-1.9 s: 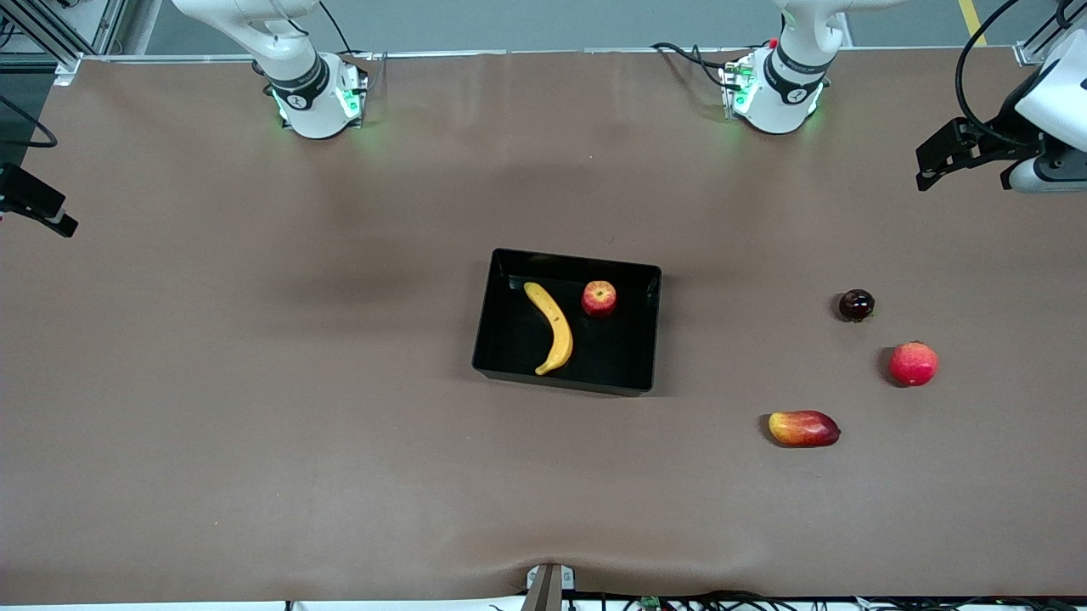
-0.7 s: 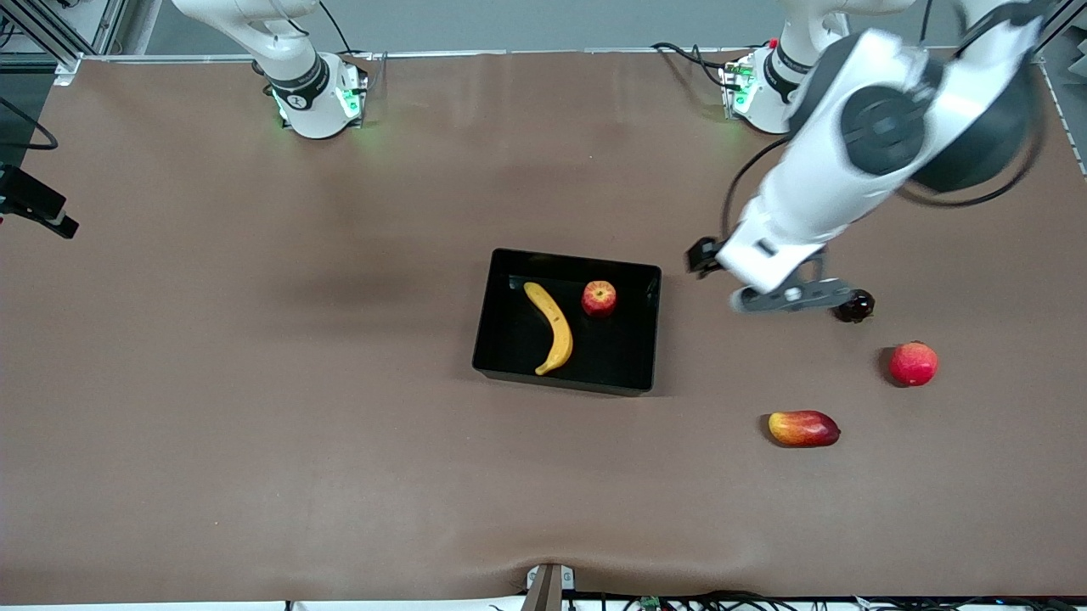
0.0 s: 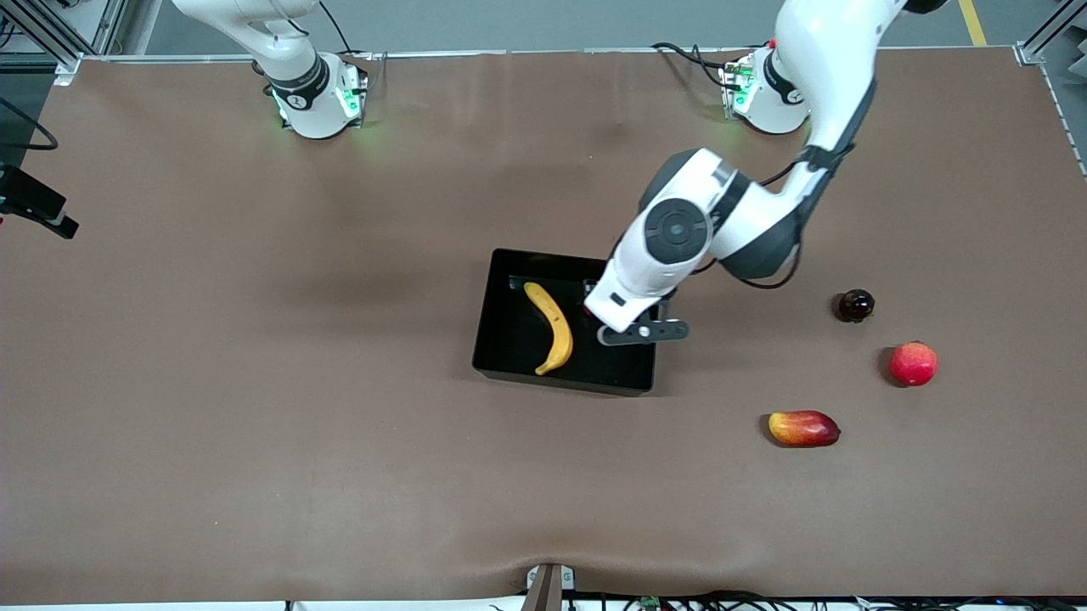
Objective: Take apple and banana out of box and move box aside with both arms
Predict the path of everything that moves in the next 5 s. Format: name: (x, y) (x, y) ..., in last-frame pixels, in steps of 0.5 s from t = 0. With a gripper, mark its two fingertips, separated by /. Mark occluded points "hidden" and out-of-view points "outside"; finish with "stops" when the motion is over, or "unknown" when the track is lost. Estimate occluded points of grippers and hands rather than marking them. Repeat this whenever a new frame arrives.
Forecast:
robot's left gripper: (592, 301)/(642, 297) (574, 294)/(620, 291) (581, 302)/(625, 298) (581, 302)/(612, 299) (588, 327)/(621, 324) (715, 374)/(752, 361) (807, 371)/(841, 357) (807, 352)/(838, 342) (806, 366)/(849, 353) (763, 353)/(815, 344) (586, 316)/(635, 309)
robot's right gripper: (2, 227)/(72, 232) (1, 227)/(72, 232) (2, 228)/(73, 233) (2, 228)/(73, 233) (11, 233)/(80, 238) (27, 243)/(95, 248) (53, 258)/(118, 262) (79, 286)/(139, 292) (71, 312)/(128, 321) (94, 329)/(150, 328) (121, 319)/(166, 319)

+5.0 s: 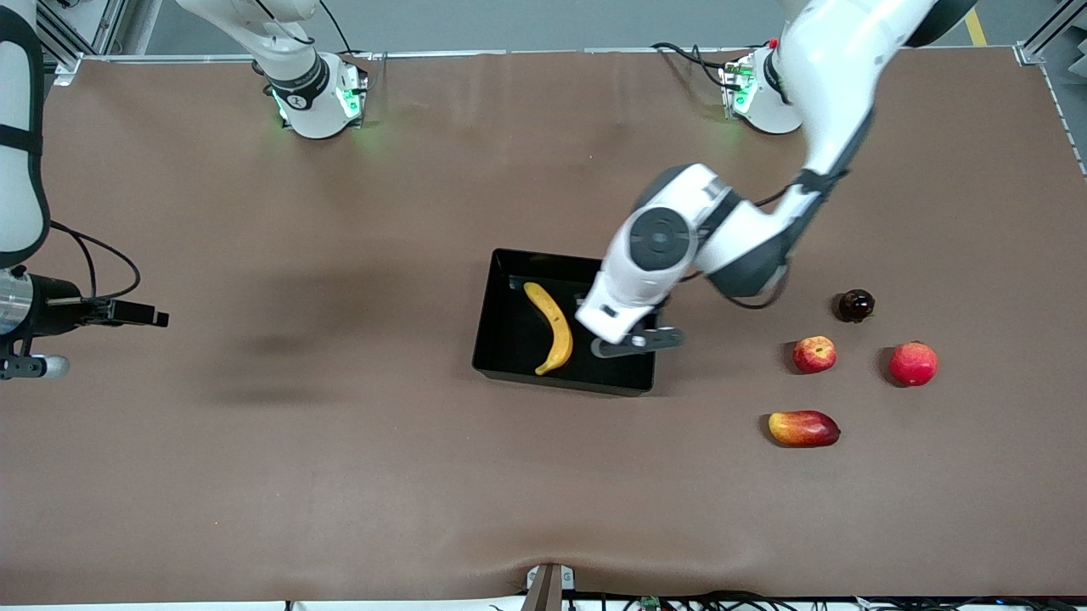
yellow banana: (554, 328) (554, 328) (554, 328) (587, 337) (620, 347) (762, 387) (846, 408) (885, 424) (886, 431) (878, 434) (875, 434)
black plastic box: (567, 321) (567, 321) (567, 321) (567, 321) (567, 321) (567, 321) (567, 321) (564, 322) (501, 319) (403, 312) (293, 301)
robot's left gripper: (586, 316)/(635, 309) (529, 321)/(574, 321) (534, 322)/(571, 323) (539, 324)/(555, 324) (597, 342)/(617, 341) (767, 390)/(789, 388) (844, 411)/(864, 411) (885, 424)/(905, 424) (882, 433)/(900, 432) (872, 436)/(890, 434) (879, 449)/(928, 444)
robot's right gripper: (121, 319)/(166, 319) (155, 317)/(205, 314) (205, 309)/(255, 310) (244, 306)/(293, 305) (306, 307)/(355, 311) (408, 315)/(455, 320) (472, 327)/(498, 330) (479, 332)/(482, 332) (421, 332)/(423, 333) (304, 316)/(307, 316) (202, 313)/(205, 313)

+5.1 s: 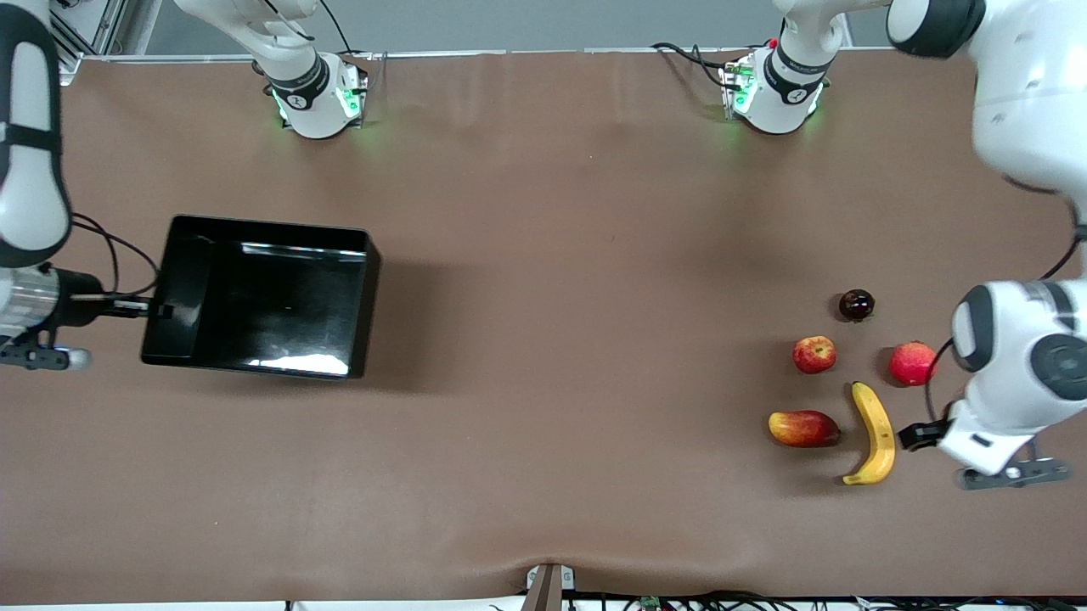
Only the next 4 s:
black plastic box: (262, 297) (228, 308) stops
robot's left gripper: (911, 447)/(968, 439) (941, 423)/(1004, 412) (962, 379)/(1030, 365) (984, 255)/(1062, 245) (954, 194)/(1029, 191) (936, 168)/(1008, 165) (918, 170)/(990, 166) stops
robot's right gripper: (169, 312)/(172, 312) (139, 326)/(141, 326) (149, 328)/(151, 328) (135, 327)/(161, 328) (64, 344)/(105, 343) (1, 338)/(51, 329) (27, 287)/(93, 293) (29, 255)/(95, 257) (1, 239)/(70, 240)

